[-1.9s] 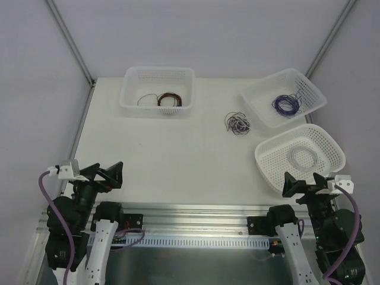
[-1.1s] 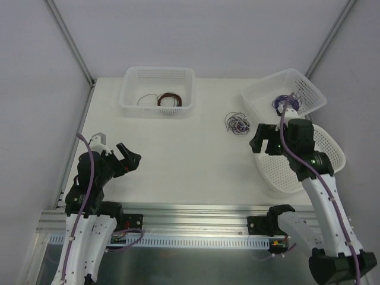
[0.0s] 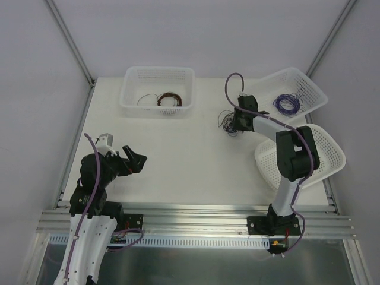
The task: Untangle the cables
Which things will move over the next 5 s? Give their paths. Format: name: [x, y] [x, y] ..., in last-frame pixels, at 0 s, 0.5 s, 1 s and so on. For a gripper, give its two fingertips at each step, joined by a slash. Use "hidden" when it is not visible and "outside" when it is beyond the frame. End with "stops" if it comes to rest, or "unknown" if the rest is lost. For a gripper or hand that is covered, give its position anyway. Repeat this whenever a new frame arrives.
tangled purple cable bundle: [230, 123] [201, 148] [194, 179] [194, 179] [194, 179] [194, 179] [188, 171] [175, 167] [162, 170] [168, 173] [170, 173]
thin brown cable: [230, 123] [202, 148] [197, 178] [197, 179] [197, 179] [197, 179] [202, 170] [209, 167] [206, 169] [198, 172] [197, 173]
thin white cable: [231, 123] [202, 148] [195, 179] [195, 179] [195, 179] [195, 179] [190, 172] [183, 168] [176, 171] [192, 179] [196, 182]
thin white cable: [230, 123] [201, 148] [194, 179] [194, 179] [194, 179] [194, 179] [188, 171] [172, 169] [159, 172] [168, 174] [170, 174]
robot's left gripper: [128, 158]/[145, 156] [135, 161]/[151, 159] [147, 166]/[161, 165] [163, 173]/[177, 172] [180, 173]/[187, 175] [185, 173]/[185, 173] [173, 155]/[174, 155] [135, 131]/[135, 131] [133, 136]/[133, 136] [157, 164]/[164, 164] [168, 168]/[184, 170]
robot's right gripper: [233, 127]/[237, 128] [211, 149]/[211, 149] [203, 175]/[208, 171] [207, 172]/[223, 163] [207, 172]/[224, 169] [199, 173]/[214, 172] [212, 173]/[212, 173] [237, 164]/[237, 164] [236, 165]/[237, 165] [224, 167]/[232, 165] [206, 165]/[215, 161]

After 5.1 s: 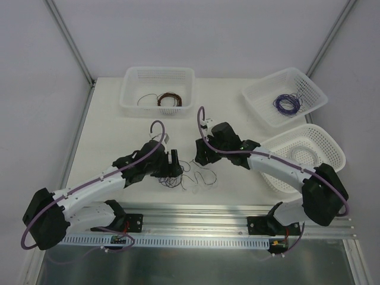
thin brown cable: [197, 173] [197, 173] [195, 170] [194, 166] [203, 146] [238, 134] [214, 141] [207, 147] [205, 147] [202, 142] [173, 148]
thin white cable: [196, 182] [196, 182] [198, 180] [200, 177] [201, 169] [215, 177] [202, 183] [201, 183] [201, 183] [200, 181] [200, 178]
robot's left gripper: [167, 171]/[182, 171] [167, 176]/[178, 175] [167, 176]/[178, 175] [167, 176]/[177, 175] [168, 176]/[178, 175] [168, 175]/[177, 174] [168, 166]/[184, 167] [182, 162]/[195, 174] [204, 163]/[213, 176] [205, 162]/[206, 162] [184, 137]/[184, 138]
robot's right gripper: [196, 160]/[205, 155] [185, 164]/[194, 158] [191, 163]/[193, 162] [194, 145]/[194, 145] [216, 98]/[216, 98] [256, 70]/[256, 70] [210, 103]/[210, 103] [198, 110]/[198, 110] [198, 108]/[198, 108] [217, 119]/[218, 119] [228, 153]/[246, 148]

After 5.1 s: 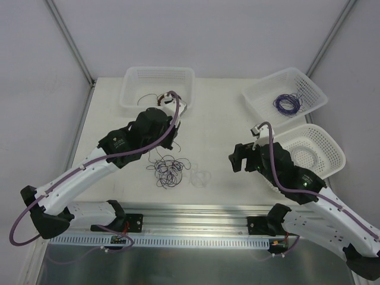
thin brown cable: [164, 150] [149, 119] [144, 87] [144, 76] [150, 80] [156, 100] stops
thin white cable: [199, 177] [199, 177] [199, 177] [199, 177] [199, 177] [199, 177] [199, 177] [199, 176] [199, 163] [197, 144] [194, 145]
robot's left gripper: [176, 132]/[177, 133] [151, 90]/[152, 90] [150, 61]/[150, 61] [149, 52]/[149, 52] [153, 62]/[154, 62] [139, 79]/[160, 82] [143, 130]/[162, 131] [150, 165]/[168, 165] [149, 165]/[167, 165] [154, 162]/[170, 165] [172, 154]/[183, 166]
robot's right gripper: [230, 156]/[250, 150] [231, 164]/[250, 158] [236, 167]/[255, 161] [234, 169]/[253, 162] [229, 172]/[248, 165] [219, 172]/[237, 165] [206, 178]/[216, 172] [198, 179]/[201, 177] [194, 158]/[194, 158] [205, 130]/[205, 130] [197, 136]/[197, 136]

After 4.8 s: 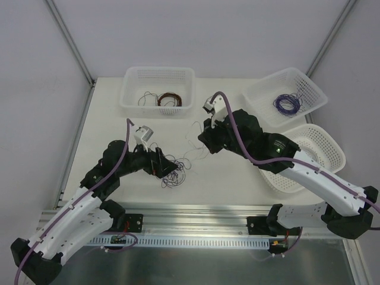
thin white cable: [195, 144] [193, 145] [203, 147] [216, 148] [220, 142] [228, 131] [250, 108] [233, 115] [225, 124] [233, 127] [241, 130]
thin white cable: [173, 170] [173, 170] [173, 165] [168, 157] [166, 160] [170, 163] [170, 163] [170, 163] [170, 163] [172, 162] [176, 159]
robot's left gripper: [164, 157]/[177, 164] [183, 154]/[191, 167] [180, 150]/[181, 151] [157, 150]/[158, 150] [152, 148]/[155, 147] [148, 138]/[165, 140] [155, 141]/[171, 146] [159, 145]/[174, 151] [180, 151]/[193, 156] [198, 164]/[206, 167] [195, 160]/[196, 160]
robot's right gripper: [200, 136]/[200, 136] [195, 137]/[195, 137] [214, 141]/[214, 141] [257, 136]/[257, 136] [266, 136]/[266, 136] [257, 99]/[257, 99] [284, 56]/[284, 56] [255, 74]/[255, 74] [252, 86]/[252, 86] [256, 89]/[256, 89] [269, 98]/[269, 98]

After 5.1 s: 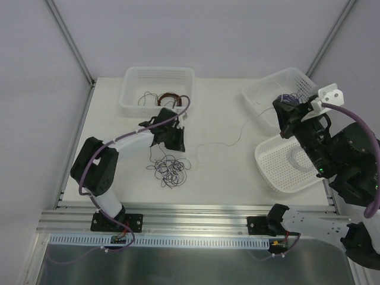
thin white cable: [242, 131] [274, 111] [294, 113] [282, 107] [288, 104] [297, 115] [295, 145] [300, 156] stops
thin white cable: [177, 159] [163, 145] stops
robot's left gripper: [185, 150]/[185, 150] [141, 133]/[142, 133] [145, 137]/[146, 137] [144, 154]/[160, 156] [134, 150]/[154, 152] [134, 150]/[154, 152] [134, 150]/[154, 152] [134, 151]/[154, 152] [135, 151]/[154, 153] stops
robot's right gripper: [276, 100]/[276, 100] [313, 101]/[313, 101] [315, 97]/[315, 97] [301, 80]/[301, 80] [328, 73]/[328, 73] [333, 89]/[333, 89] [319, 127]/[319, 127] [298, 146]/[312, 156] [258, 133]/[277, 137] [202, 138]/[216, 131] [173, 141]/[182, 135]

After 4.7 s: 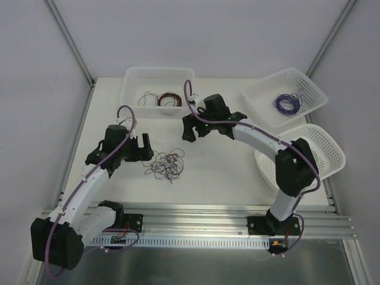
thin white cable: [162, 147] [162, 147] [169, 137] [180, 125] [208, 106] [259, 125] [286, 147] [287, 152] stops
robot's left gripper: [133, 153]/[153, 153] [133, 154]/[152, 153] [133, 155]/[152, 153] [133, 154]/[152, 153] [133, 155]/[152, 153] [133, 154]/[152, 153] [134, 155]/[152, 153] [134, 155]/[153, 153] [138, 157]/[156, 155] [143, 160]/[159, 158] [145, 161]/[159, 159]
robot's right gripper: [183, 138]/[196, 129] [168, 144]/[174, 140] [171, 139]/[171, 139] [183, 106]/[183, 106] [215, 80]/[215, 80] [276, 108]/[276, 108] [307, 140]/[307, 140] [298, 142]/[312, 156] [247, 138]/[264, 141] [190, 159]/[200, 156] [182, 163]/[186, 162]

